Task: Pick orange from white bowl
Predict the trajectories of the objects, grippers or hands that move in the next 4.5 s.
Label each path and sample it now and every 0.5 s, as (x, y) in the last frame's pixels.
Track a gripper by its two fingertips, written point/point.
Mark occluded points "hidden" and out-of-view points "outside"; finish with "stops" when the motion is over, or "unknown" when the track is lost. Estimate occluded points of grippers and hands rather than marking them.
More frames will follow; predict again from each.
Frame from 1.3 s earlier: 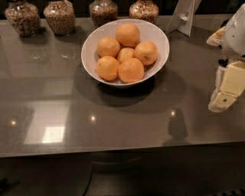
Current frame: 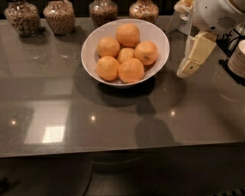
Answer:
robot gripper with beige fingers: (181, 75)/(176, 8) (163, 65)/(156, 2) (152, 54)/(146, 9) (146, 48)/(142, 20) (146, 53)/(142, 24) (147, 57)/(142, 29) (147, 63)/(142, 35) (147, 68)/(142, 40) (147, 67)/(142, 41) (147, 66)/(142, 41)

